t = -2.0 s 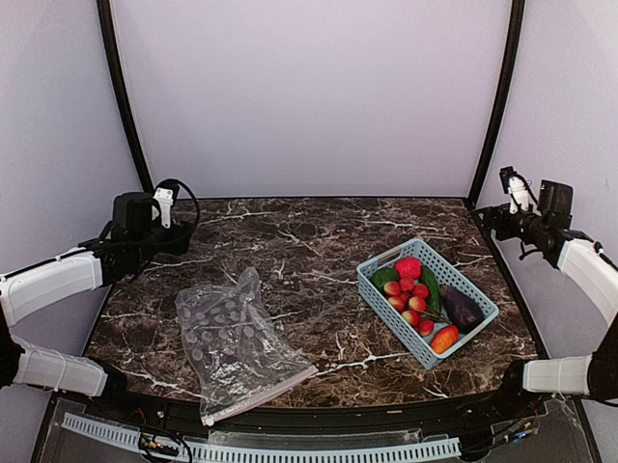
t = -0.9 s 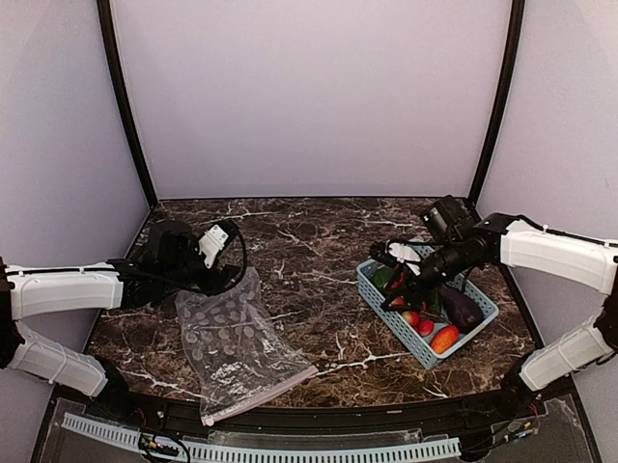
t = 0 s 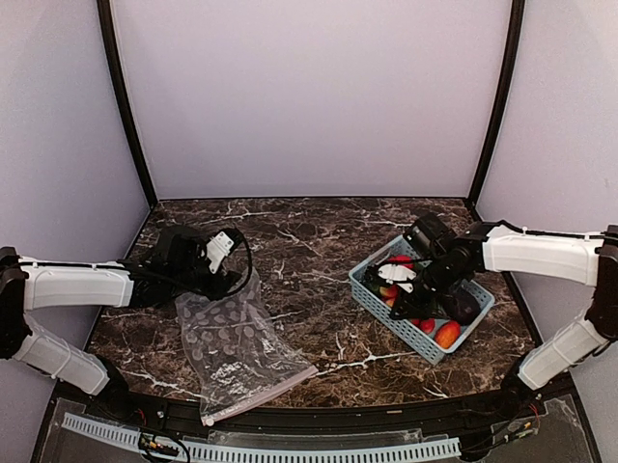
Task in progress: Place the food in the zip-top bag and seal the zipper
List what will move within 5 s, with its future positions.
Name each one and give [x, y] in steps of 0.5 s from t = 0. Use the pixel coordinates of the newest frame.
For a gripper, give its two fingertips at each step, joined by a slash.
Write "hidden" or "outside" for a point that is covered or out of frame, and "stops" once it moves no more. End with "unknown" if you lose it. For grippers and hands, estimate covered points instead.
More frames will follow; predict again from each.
clear zip-top bag: [236, 347] [236, 347] [236, 347] [236, 347] [236, 347] [235, 346] [231, 336] [233, 317] [255, 278] [281, 242] [295, 227]
light blue plastic basket: [420, 298] [400, 283] [421, 278] stops
purple eggplant: [459, 304] [432, 275] [445, 266] stops
bunch of red-yellow lychees: [407, 301] [396, 289] [418, 287] stops
round red fruit: [401, 266] [362, 264] [382, 263] stops
green avocado: [378, 282] [357, 285] [379, 284] stops
green cucumber: [425, 287] [392, 269] [410, 265] stops
orange-red mango: [446, 336] [442, 302] [461, 294] stops
robot's left gripper: [224, 260]/[240, 277] [227, 258]/[243, 274] [245, 252]/[259, 271] [289, 334]/[296, 361] [279, 383]/[282, 391] [273, 390]/[278, 406] [263, 377]/[266, 386] [262, 345]/[263, 346] [278, 264]/[278, 264] [305, 220]/[306, 220] [312, 220]/[312, 220]
robot's right gripper: [392, 317]/[394, 312] [397, 307]/[397, 305] [419, 307]/[420, 295] [416, 280]/[423, 261] [425, 270]/[435, 254] [424, 270]/[435, 255] [423, 271]/[433, 256] [422, 272]/[432, 256] [388, 224]/[394, 215] [331, 215]/[339, 212] [316, 219]/[320, 219]

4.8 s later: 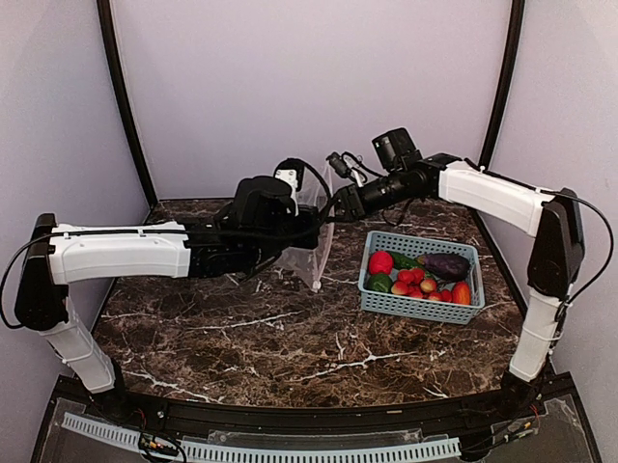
clear zip-top bag: [295, 229] [295, 224] [290, 223] [285, 221] [284, 226] [291, 224] [274, 227] [254, 230] [260, 241] [265, 242] [266, 242]
robot's left gripper: [315, 214]/[316, 214] [278, 215]/[305, 214] [278, 213]/[305, 213] [274, 217]/[299, 216] [268, 211]/[276, 211] [257, 205]/[257, 205] [242, 199]/[243, 200] [227, 183]/[228, 183] [290, 241]/[290, 242] [278, 228]/[278, 228] [280, 227]/[281, 227]
robot's right gripper: [319, 218]/[328, 217] [309, 211]/[309, 211] [294, 212]/[295, 212] [295, 204]/[295, 204] [309, 216]/[310, 216] [328, 213]/[330, 212] [319, 207]/[331, 195] [399, 215]/[411, 198] [408, 256]/[417, 241] [422, 263]/[429, 252] [447, 265]/[457, 251]

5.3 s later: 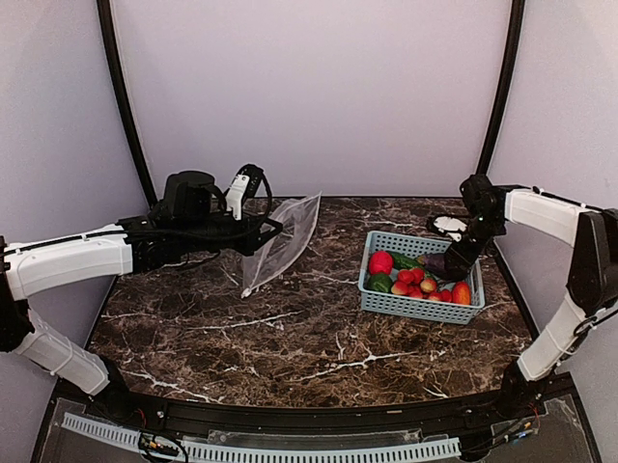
clear zip-top bag: [267, 242] [267, 242] [268, 243] [268, 243] [270, 242] [286, 238] [310, 233] [309, 239] [298, 241] stops
purple eggplant: [445, 266] [442, 264] [439, 264] [435, 241] [395, 207] [355, 184] [335, 180] [333, 181] [337, 194] [340, 220] [339, 244]
robot's left gripper: [281, 228]/[281, 228] [281, 228]/[282, 229] [283, 229]/[283, 229] [283, 229]/[283, 229] [281, 227]/[281, 227] [299, 216]/[300, 216] [313, 200]/[313, 200] [319, 205]/[319, 205] [313, 206]/[314, 206] [316, 210]/[316, 209] [315, 225]/[315, 225]
robot's right gripper: [447, 269]/[458, 254] [445, 271]/[457, 254] [440, 278]/[457, 256] [447, 257]/[463, 240] [401, 224]/[408, 205] [367, 206]/[362, 192] [343, 203]/[340, 197] [334, 196]/[335, 194] [336, 207]/[347, 206] [342, 233]/[352, 230] [340, 267]/[349, 269]

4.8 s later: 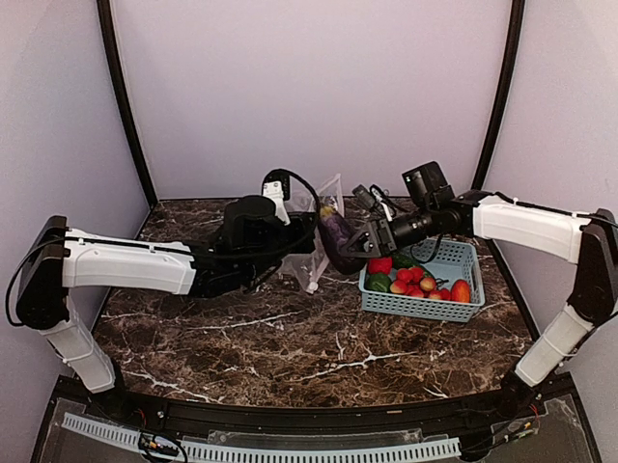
clear zip-top bag: [299, 239] [298, 241] [302, 242] [304, 242] [297, 244] [295, 245] [301, 222] [307, 207] [257, 196] [266, 244] [262, 240]
purple eggplant: [340, 241] [337, 249] [333, 248] [319, 245] [287, 249] [275, 251] [291, 246] [317, 240] [243, 210] [258, 251] [254, 250]
robot's left gripper: [316, 217]/[317, 217] [325, 227]/[325, 227] [332, 230]/[332, 230] [321, 225]/[321, 225] [308, 228]/[309, 228] [310, 225]/[310, 225] [275, 188]/[275, 187] [265, 174]/[266, 174] [252, 153]/[252, 154] [272, 217]/[272, 217] [260, 206]/[261, 206]
robot's right gripper: [341, 254]/[351, 254] [342, 267]/[351, 278] [338, 242]/[346, 258] [339, 224]/[351, 244] [346, 217]/[359, 229] [334, 238]/[339, 241] [341, 215]/[341, 215] [330, 181]/[331, 182] [362, 166]/[365, 163] [434, 246]/[439, 235] [449, 260]/[452, 251]

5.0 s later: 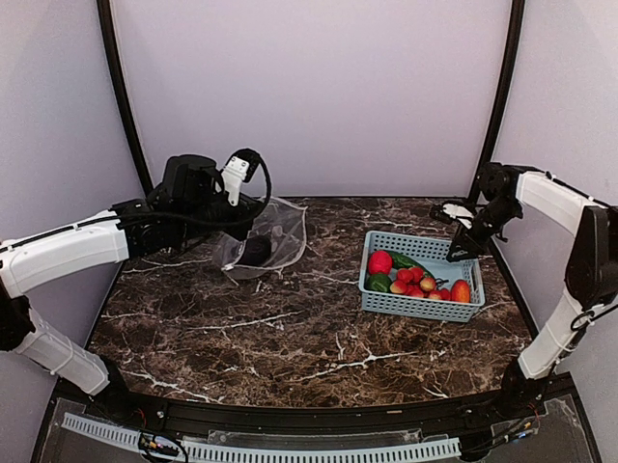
bunch of red-yellow lychees: [418, 286] [418, 286] [418, 286] [417, 286] [416, 277] [416, 273] [416, 277] stops
robot's right gripper: [449, 259]/[452, 251] [449, 275]/[450, 265] [444, 286]/[443, 272] [442, 293]/[440, 281] [446, 284]/[446, 282] [452, 274]/[452, 273] [448, 267]/[448, 267] [450, 252]/[453, 246] [454, 246]/[463, 239] [451, 265]/[458, 262] [450, 272]/[452, 271]

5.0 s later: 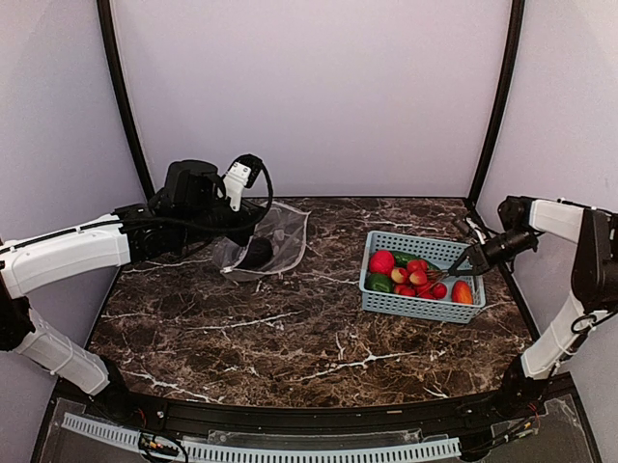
clear zip-top bag: [262, 241] [262, 241] [275, 238] [277, 237] [278, 239] [281, 240] [281, 243] [283, 245] [287, 247] [292, 247] [300, 249]
purple eggplant: [255, 253] [255, 253] [265, 255] [266, 254] [269, 257] [274, 259] [275, 261] [276, 262] [277, 263] [281, 261] [289, 261]
bunch of red-yellow lychees: [418, 280] [429, 275] [436, 232] [387, 210] [334, 208] [318, 218] [299, 235] [295, 236] [293, 241] [291, 249] [305, 245]
robot's left gripper: [263, 211]/[263, 211] [264, 211]/[264, 211] [277, 204]/[278, 204] [278, 205]/[278, 205] [282, 200]/[282, 200] [278, 191]/[278, 191] [280, 201]/[280, 201] [283, 204]/[283, 204] [289, 207]/[289, 207] [292, 211]/[292, 211] [291, 215]/[291, 215]
robot's right gripper: [450, 272]/[453, 271] [456, 261]/[457, 261] [474, 216]/[475, 216] [437, 185]/[437, 184] [380, 180]/[379, 179] [352, 189]/[351, 188] [326, 208]/[326, 207] [319, 197]/[319, 195] [310, 203]/[310, 201] [313, 216]/[312, 214] [322, 217]/[322, 214]

